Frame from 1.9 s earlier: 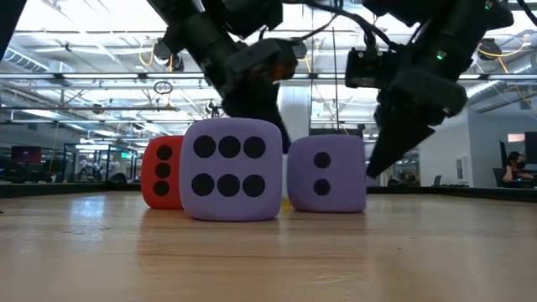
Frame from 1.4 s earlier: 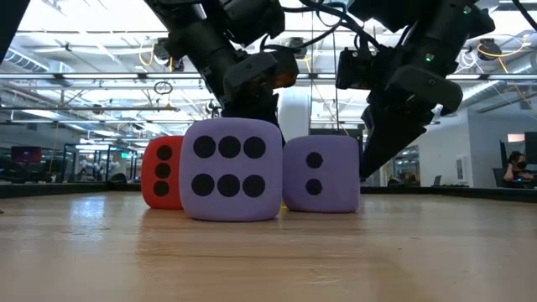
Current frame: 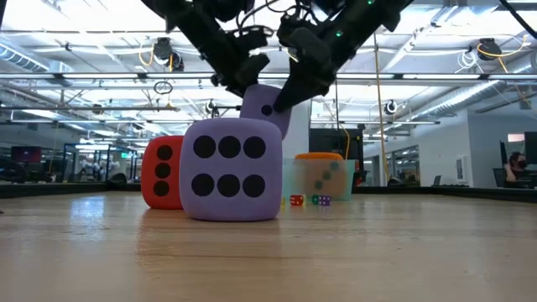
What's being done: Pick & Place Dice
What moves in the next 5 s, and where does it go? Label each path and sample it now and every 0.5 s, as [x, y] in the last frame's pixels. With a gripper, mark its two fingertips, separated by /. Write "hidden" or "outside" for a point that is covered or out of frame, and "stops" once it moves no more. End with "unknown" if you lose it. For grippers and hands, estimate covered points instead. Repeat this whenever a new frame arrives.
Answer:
large purple foam die: [265, 112] [264, 120] [260, 130] hidden hidden hidden hidden hidden hidden hidden hidden
robot's left gripper: [265, 109]/[267, 109] [259, 119]/[261, 119] [249, 128]/[250, 128] [226, 85]/[228, 85] outside [128, 5]/[128, 5] [118, 17]/[118, 17] [118, 63]/[118, 63] [119, 78]/[119, 78] stops
robot's right gripper: [276, 108]/[276, 108] [283, 129]/[283, 129] [282, 131]/[282, 131] [286, 127]/[286, 127] [295, 18]/[295, 18] [369, 25]/[369, 25] [391, 59]/[391, 59] [392, 71]/[392, 71] [385, 78]/[385, 79] [351, 60]/[349, 65] [291, 4]/[282, 38]

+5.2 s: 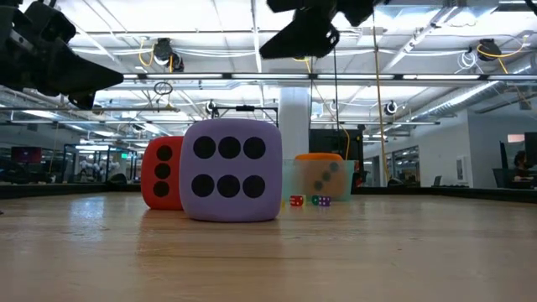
large purple foam die: [231, 169] [231, 169] [230, 170] [226, 153] [217, 111] [207, 69] [259, 18] [335, 21] [370, 56] [349, 83] [306, 98]
robot's left gripper: [120, 79]/[119, 79] [120, 80]/[118, 79] [120, 80]/[118, 79] [120, 80]/[118, 79] [120, 80]/[118, 79] [120, 80]/[118, 79] [120, 80]/[118, 79] [120, 80]/[118, 79] [120, 80]/[118, 79] [124, 83]/[123, 82] [130, 98]/[129, 97]
robot's right gripper: [268, 8]/[262, 54] [230, 67]/[236, 103] [236, 117]/[243, 138] [233, 157]/[240, 168] [206, 127]/[218, 149] [209, 62]/[216, 99] outside/[259, 14] outside/[342, 25] [378, 44]/[369, 69] [359, 63]/[362, 82] [285, 92]/[292, 102]

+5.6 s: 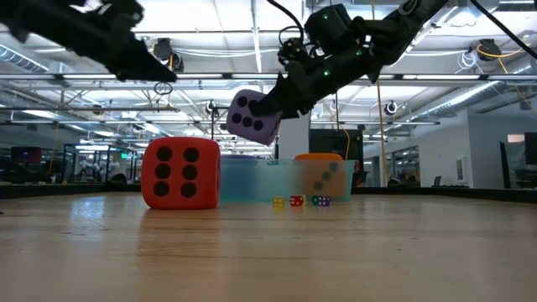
large purple foam die: [254, 117] [259, 126] [261, 128] [268, 138] [277, 151] [283, 165] [282, 176] stops
large orange foam die: [319, 176] [319, 176] [319, 176] [324, 175] [330, 174] [335, 174] stops
robot's left gripper: [178, 78]/[178, 78] [235, 73]/[235, 73] [264, 91]/[264, 91] [269, 119]/[269, 119] [268, 131]/[268, 130] [257, 145]/[257, 145] [253, 115]/[253, 115] [206, 3]/[206, 2] outside outside outside
robot's right gripper: [255, 110]/[263, 117] [261, 121]/[268, 126] [261, 121]/[268, 125] [266, 130]/[273, 132] [266, 137]/[273, 137] [254, 120]/[263, 123] [257, 104]/[265, 112] outside outside outside outside

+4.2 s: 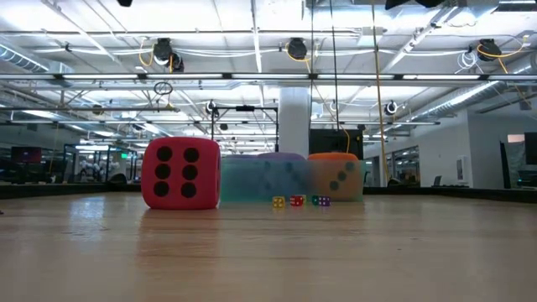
robot's left gripper: outside outside outside outside outside [166, 64]/[166, 64] [152, 106]/[152, 106] [153, 101]/[153, 101] [155, 75]/[155, 75] [152, 84]/[151, 83] [141, 126]/[141, 125]
robot's right gripper: outside outside outside outside outside [301, 26]/[293, 59] [329, 60]/[321, 81] [327, 64]/[321, 85] [326, 47]/[321, 75] [297, 56]/[296, 79] [221, 70]/[230, 82]

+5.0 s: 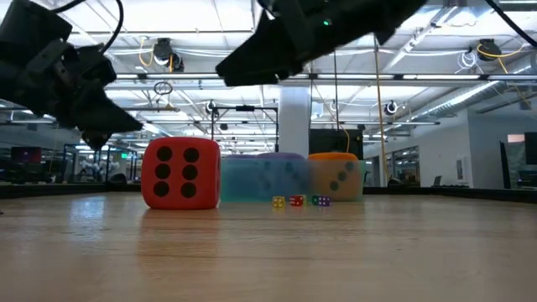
large red foam die: [180, 173] [180, 173] [180, 173] [180, 173] [196, 171] [222, 167] [243, 165] [250, 164] [251, 165] [272, 169] [272, 169]
robot's left gripper: [141, 126]/[141, 125] [126, 139]/[126, 138] [121, 157]/[121, 156] [136, 168]/[136, 168] [174, 168]/[174, 168] [206, 177]/[205, 177] [205, 172]/[205, 171] [206, 169]/[206, 169] [212, 156]/[212, 156] [185, 122]/[184, 121] [169, 104]/[167, 103]
robot's right gripper: [221, 70]/[230, 82] [199, 102]/[210, 113] [194, 93]/[206, 108] [207, 117]/[220, 125] [210, 114]/[216, 126] [236, 147]/[237, 148] [247, 154]/[248, 160] [251, 129]/[246, 153] [254, 80]/[248, 107] [290, 80]/[269, 104] [286, 55]/[265, 102]

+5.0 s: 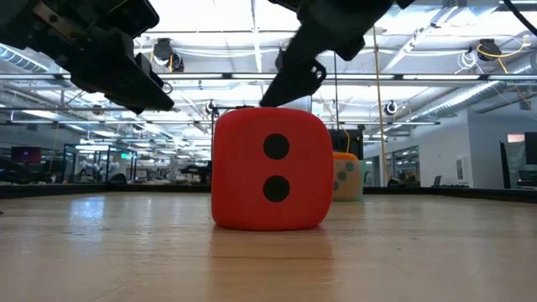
large red foam die: [272, 169] [268, 169] [257, 169] [251, 167] [254, 103] [283, 0] hidden [392, 0] [394, 45] [391, 63] [393, 70]
robot's left gripper: [169, 104]/[167, 103] [182, 109]/[181, 108] [176, 113]/[175, 113] [178, 114]/[177, 113] [179, 115]/[178, 115] [172, 51]/[172, 51] [139, 24]/[137, 23] [135, 1]/outside [132, 51]/[131, 50] [128, 88]/[127, 87] [129, 87]/[127, 85]
robot's right gripper: [286, 55]/[265, 102] [276, 120]/[262, 138] [285, 183]/[269, 189] [285, 187]/[270, 191] [251, 82]/[246, 116] outside outside outside [407, 17]/[388, 45] [405, 38]/[386, 64] [408, 36]/[387, 65]

